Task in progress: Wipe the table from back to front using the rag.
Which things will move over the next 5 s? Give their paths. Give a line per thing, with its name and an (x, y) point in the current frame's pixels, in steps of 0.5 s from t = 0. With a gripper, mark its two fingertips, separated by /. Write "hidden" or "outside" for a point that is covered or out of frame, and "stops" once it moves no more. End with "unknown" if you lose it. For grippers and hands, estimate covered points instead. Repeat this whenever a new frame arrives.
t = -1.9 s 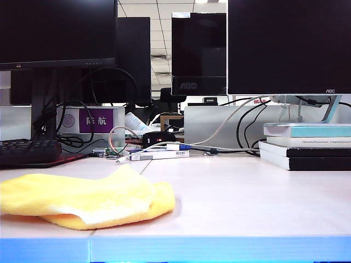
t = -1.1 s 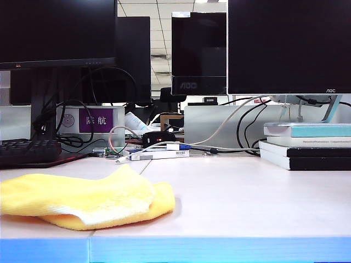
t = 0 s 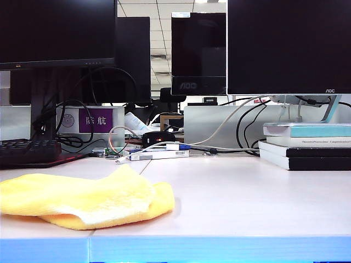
yellow rag: (88, 199) (88, 199) (88, 199) (88, 199) (88, 199) (95, 196) (121, 209) (123, 206) (123, 194) (123, 186) (130, 178)
robot's left gripper: outside (68, 22)/(70, 20) (69, 76)/(72, 75) (77, 131)/(99, 120) (84, 176)/(108, 171) (102, 207)/(106, 207) (129, 221)/(133, 221) (132, 219)/(136, 219) (136, 207)/(140, 206) (129, 198)/(132, 198) (140, 192)/(143, 191)

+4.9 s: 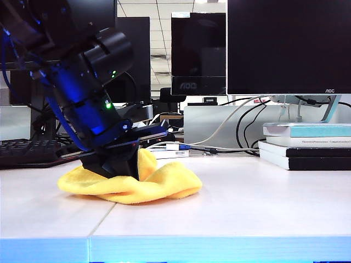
yellow rag: (131, 179) (129, 172) (142, 166) (143, 162) (144, 159) (145, 157) (146, 155) (149, 154) (150, 153) (147, 151) (146, 145)
robot's left gripper: (140, 193)/(143, 193) (137, 184)/(140, 184) (151, 177)/(153, 177) (153, 171)/(155, 171) (153, 167)/(156, 167) (155, 165)/(157, 165) (155, 163)/(157, 162) (158, 161)/(160, 161) (157, 161)/(159, 160) (152, 158)/(162, 157) (151, 130)/(163, 127)

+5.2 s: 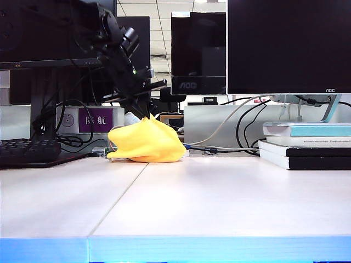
yellow rag: (146, 141) (145, 138) (149, 138) (158, 131) (166, 119) (167, 112) (171, 105) (180, 102) (167, 98) (167, 85) (159, 94)
robot's left gripper: (157, 121)/(158, 120) (152, 105)/(169, 98) (169, 104)/(177, 102) (169, 101)/(193, 92) (179, 64)/(183, 63) (178, 56)/(180, 56) (176, 45)/(181, 43) (176, 38)/(179, 36) (171, 36)/(182, 31) (172, 25)/(174, 24) (173, 24)/(175, 23)
robot's right gripper: outside outside outside outside outside outside outside outside (169, 10)/(189, 19) (163, 36)/(178, 41) (161, 42)/(176, 46)

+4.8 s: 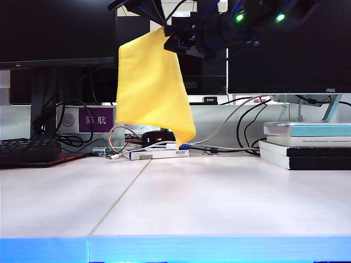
yellow rag: (154, 87) (169, 106) (166, 132) (154, 156) stops
robot's left gripper: (172, 25)/(174, 24) (173, 24)/(175, 22) outside outside outside outside stops
robot's right gripper: (165, 41)/(180, 44) (170, 54)/(171, 54) (167, 66)/(171, 67) (159, 72)/(178, 75) outside outside outside outside/(333, 0) outside outside outside

